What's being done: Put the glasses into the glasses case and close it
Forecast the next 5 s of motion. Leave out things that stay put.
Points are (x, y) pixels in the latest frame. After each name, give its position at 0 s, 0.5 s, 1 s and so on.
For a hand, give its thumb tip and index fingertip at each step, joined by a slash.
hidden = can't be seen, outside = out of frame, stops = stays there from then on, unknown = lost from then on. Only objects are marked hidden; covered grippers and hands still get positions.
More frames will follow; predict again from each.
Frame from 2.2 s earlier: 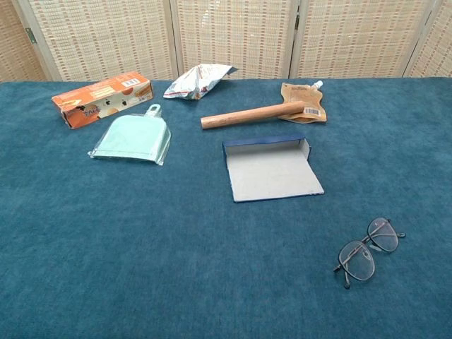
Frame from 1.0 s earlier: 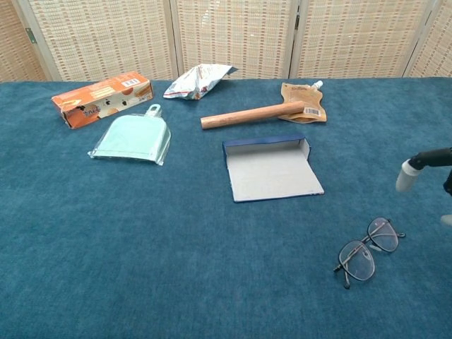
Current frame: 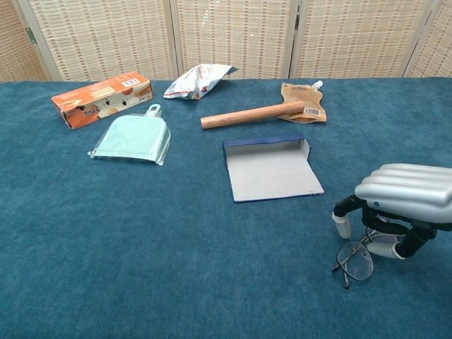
dark-rimmed glasses: (368, 250) (368, 248) (348, 215) (306, 176) (273, 169) (270, 168) (271, 165) (272, 160) (272, 158) (271, 158) (264, 156)
right robot hand: (369, 246)/(346, 236) (365, 241)/(362, 237) (348, 211)/(345, 207) (307, 173)/(305, 169) (276, 160)/(269, 155) (275, 170)/(248, 122) (270, 171)/(238, 113) (265, 168)/(230, 109) (278, 163)/(242, 105) (309, 163)/(274, 106) (298, 162)/(265, 108)

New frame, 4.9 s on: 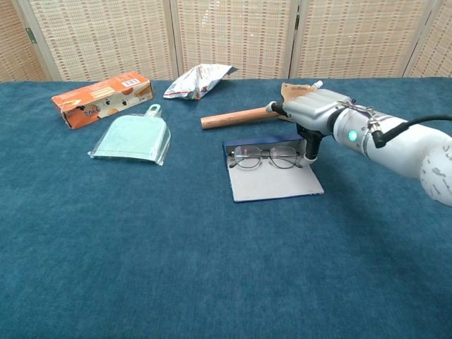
dark-rimmed glasses: (266, 157) (262, 155) (262, 155) (262, 155) (261, 154) (258, 153) (249, 148) (245, 146) (246, 149) (260, 167) (294, 190)
blue folding glasses case: (271, 168) (271, 168) (271, 168) (271, 168) (270, 168) (267, 166) (257, 155) (251, 149) (252, 152) (268, 167) (302, 188)
right robot hand: (301, 163)/(268, 109) (293, 157)/(260, 100) (307, 169)/(280, 127) (317, 186)/(293, 154) (316, 197)/(294, 166) (310, 193)/(288, 166) (294, 176)/(276, 157) (269, 166)/(256, 155) (269, 162)/(263, 156) (297, 170)/(290, 165) (336, 181)/(328, 177)

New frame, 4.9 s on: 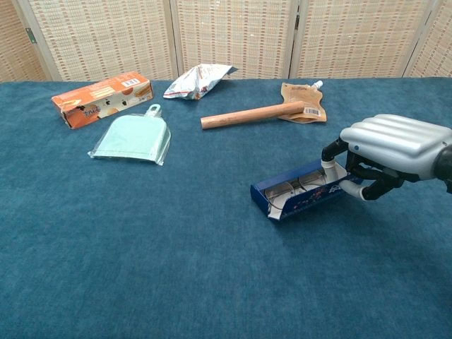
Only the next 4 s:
blue folding glasses case: (304, 189) (295, 188) (289, 186) (288, 186) (288, 186) (287, 186) (284, 182) (280, 177) (280, 177)
right robot hand: (341, 184)/(333, 179) (317, 172)/(311, 168) (299, 167)/(287, 156) (295, 159)/(258, 118) (310, 158)/(269, 111) (330, 199)/(279, 149) (304, 184)/(281, 162) (305, 170)/(261, 123) (371, 136)/(331, 71)

